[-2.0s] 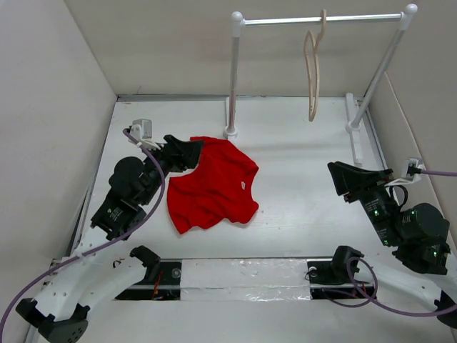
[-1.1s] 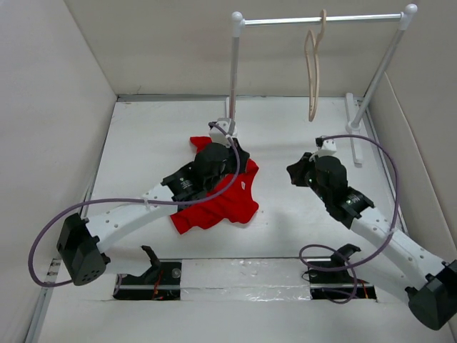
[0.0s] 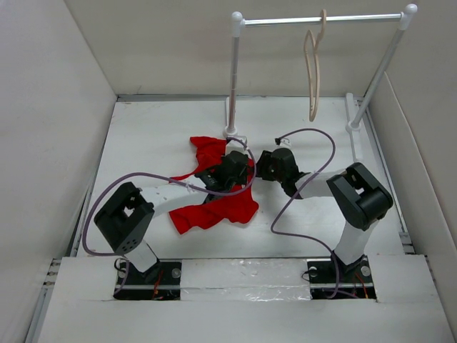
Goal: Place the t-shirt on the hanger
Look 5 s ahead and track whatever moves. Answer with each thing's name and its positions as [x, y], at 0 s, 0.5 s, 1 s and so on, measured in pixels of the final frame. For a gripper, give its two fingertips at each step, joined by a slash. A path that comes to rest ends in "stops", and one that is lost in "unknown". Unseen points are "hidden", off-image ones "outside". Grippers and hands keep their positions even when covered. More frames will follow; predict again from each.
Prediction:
robot's left gripper: [238, 171]/[245, 172] [239, 170]/[245, 171] [234, 169]/[242, 170] [240, 159]/[249, 161] [244, 160]/[252, 162] [244, 161]/[252, 163] [241, 155]/[242, 155] [233, 155]/[234, 155] [241, 166]/[242, 166] [245, 167]/[247, 168] [247, 169]/[248, 169]
robot's right gripper: [253, 168]/[260, 169] [255, 163]/[255, 163] [255, 160]/[255, 160] [255, 161]/[255, 161] [256, 161]/[256, 161] [256, 161]/[256, 161] [258, 159]/[258, 159] [255, 148]/[255, 148] [260, 161]/[274, 159] [299, 89]/[301, 89] [308, 66]/[327, 69]

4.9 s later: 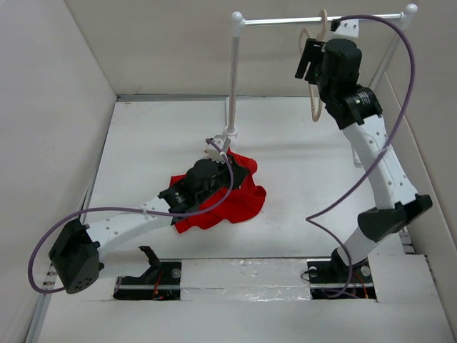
red t-shirt: [220, 191] [220, 191] [220, 191] [220, 191] [220, 188] [216, 183] [213, 181] [212, 180] [211, 180] [209, 178] [208, 177]
beige plastic hanger: [313, 65] [312, 64] [318, 67] [326, 64] [296, 113] [294, 158] [286, 174] [284, 171] [275, 164] [275, 170] [263, 172]
robot's left gripper: [246, 169]/[248, 170] [247, 169]/[248, 170] [247, 169]/[248, 169] [247, 168]/[248, 169] [244, 153]/[246, 154] [234, 133]/[235, 133] [233, 129]/[235, 129] [233, 129]/[234, 129] [231, 129]/[232, 129] [222, 124]/[224, 124] [222, 126]/[223, 125]
robot's right gripper: [305, 60]/[327, 64] [317, 71]/[325, 72] [322, 71]/[322, 71] [330, 68]/[330, 68] [307, 109]/[307, 109] [309, 170]/[309, 170] [296, 183]/[296, 183] [294, 178]/[294, 178] [288, 168]/[288, 168] [286, 177]/[286, 177] [276, 179]/[276, 179]

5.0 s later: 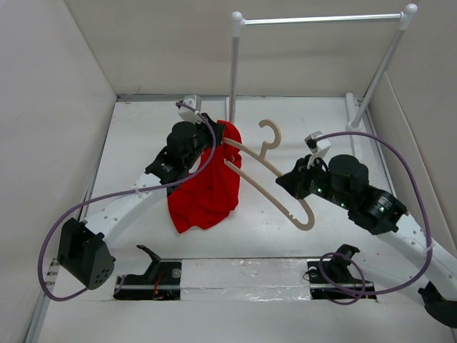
red t-shirt: [208, 177] [206, 172] [204, 169] [201, 171] [201, 171] [201, 172] [188, 155] [171, 124] [205, 110] [209, 114] [203, 119]
beige plastic hanger: [263, 172] [256, 159] [265, 159] [253, 159] [260, 165] [241, 162] [218, 146] [198, 128] [229, 120] [229, 123] [225, 126]
robot's left gripper: [222, 126]/[223, 125] [212, 122]/[213, 122] [201, 114]/[202, 114] [207, 116]/[208, 115] [202, 113]/[204, 112] [211, 115]/[213, 115] [218, 126]/[219, 126] [219, 129]/[220, 129] [199, 118]/[214, 122] [215, 104]/[229, 103] [221, 108]/[234, 106]
robot's right gripper: [276, 179]/[276, 179] [271, 164]/[271, 164] [281, 164]/[281, 164] [259, 159]/[259, 159] [273, 177]/[273, 177] [256, 172]/[256, 172] [234, 156]/[234, 156] [219, 142]/[219, 142] [245, 143]/[245, 143] [243, 145]/[243, 145] [238, 146]/[238, 146]

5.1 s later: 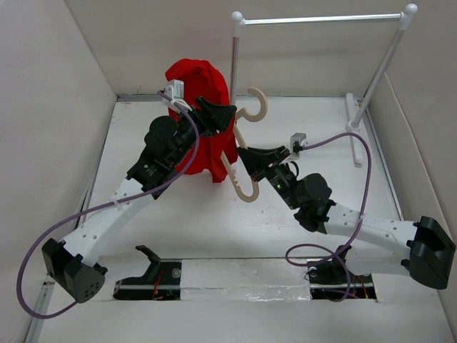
red t-shirt: [201, 120] [192, 121] [189, 119] [190, 118] [196, 124] [196, 123] [196, 123] [196, 128] [197, 133] [198, 145] [189, 157]
beige plastic hanger: [224, 126] [212, 129] [204, 131] [199, 138] [201, 144] [203, 142] [204, 137] [205, 134] [206, 131] [203, 146] [191, 159]
robot's left gripper: [222, 109]/[234, 107] [214, 106]/[225, 101] [210, 114]/[213, 113] [206, 121]/[209, 120] [209, 127]/[212, 126] [209, 127]/[212, 126] [210, 114]/[213, 112] [208, 105]/[210, 103] [207, 107]/[211, 105] [207, 124]/[210, 123] [196, 140]/[198, 138]
robot's right gripper: [237, 147]/[237, 147] [223, 149]/[223, 149] [213, 159]/[219, 155] [238, 159]/[238, 159] [212, 187]/[223, 175] [211, 170]/[211, 170] [214, 192]/[214, 192] [212, 208]/[212, 208] [211, 218]/[211, 218] [218, 215]/[218, 215] [205, 220]/[205, 220]

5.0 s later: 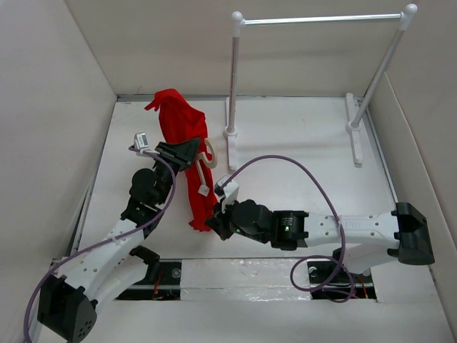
red t-shirt: [189, 155] [189, 176] [192, 182] [193, 184] [196, 184] [202, 183] [211, 182] stops
beige plastic hanger: [191, 157] [192, 179] [195, 182] [198, 182] [200, 182] [206, 181] [216, 181] [218, 182] [219, 183] [220, 184] [226, 186]
robot's left gripper: [196, 139]/[198, 137] [198, 160]/[199, 159] [202, 164]/[203, 162] [203, 164]/[205, 162] [206, 164]/[207, 162] [192, 152]/[201, 145] [176, 129]/[187, 120] [170, 145]/[178, 137] [173, 141]/[178, 136] [169, 127]/[170, 126] [149, 99]/[150, 98]
robot's right gripper: [205, 220]/[205, 220] [196, 218]/[205, 211] [206, 193]/[217, 185] [207, 178]/[208, 178] [209, 167]/[209, 167] [218, 161]/[218, 161] [227, 163]/[227, 163] [228, 165]/[228, 165] [230, 165]/[230, 165] [231, 167]/[231, 167] [239, 174]/[239, 174]

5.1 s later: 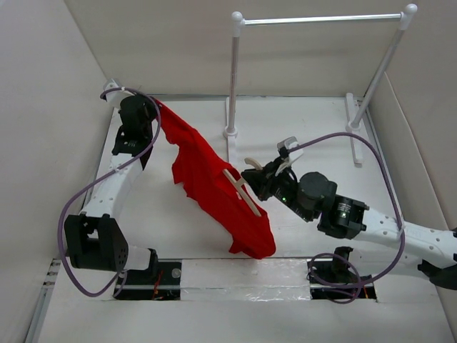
red t-shirt: [214, 184] [201, 164] [206, 168] [210, 173] [219, 179] [224, 178] [227, 179] [228, 178] [226, 176] [224, 175] [223, 175]
beige plastic hanger: [227, 186] [216, 181] [221, 181] [222, 173] [227, 158] [232, 149] [230, 148] [232, 146] [231, 145] stops
robot's left gripper: [149, 98]/[150, 97] [144, 48]/[145, 48] [129, 40]/[130, 39] [146, 62]/[148, 61] [168, 101]/[171, 99] [206, 136]/[210, 135] [235, 141]/[240, 142] [232, 134]/[239, 133] [237, 135]/[241, 135] [234, 140]/[236, 139] [235, 140]/[237, 140]
robot's right gripper: [241, 172]/[241, 172] [225, 167]/[225, 167] [238, 149]/[238, 149] [225, 165]/[225, 165] [235, 131]/[235, 131] [238, 116]/[238, 116] [231, 119]/[231, 119] [234, 115]/[234, 115] [231, 117]/[231, 117] [227, 139]/[240, 134] [236, 155]/[243, 151]

